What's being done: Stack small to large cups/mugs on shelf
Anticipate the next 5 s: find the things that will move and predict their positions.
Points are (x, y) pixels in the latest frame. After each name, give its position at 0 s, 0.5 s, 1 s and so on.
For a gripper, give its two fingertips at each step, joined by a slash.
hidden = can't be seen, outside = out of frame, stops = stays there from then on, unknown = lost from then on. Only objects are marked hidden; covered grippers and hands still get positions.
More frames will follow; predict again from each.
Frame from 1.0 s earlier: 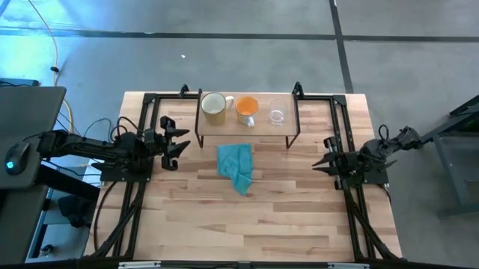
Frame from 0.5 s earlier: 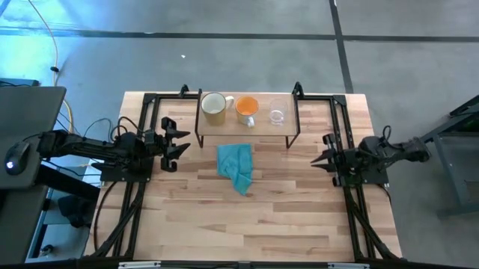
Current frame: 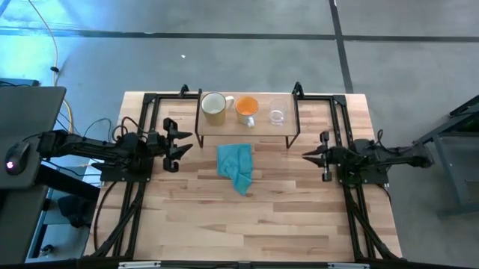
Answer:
robot's left gripper: (192, 134)/(193, 144) (193, 135)/(194, 145) (197, 140)/(197, 150) (193, 132)/(194, 141) (198, 139)/(199, 148) (192, 144)/(191, 154) (191, 150)/(189, 159) (191, 154)/(189, 163) (188, 152)/(186, 161) (187, 149)/(185, 158) (187, 147)/(186, 156)

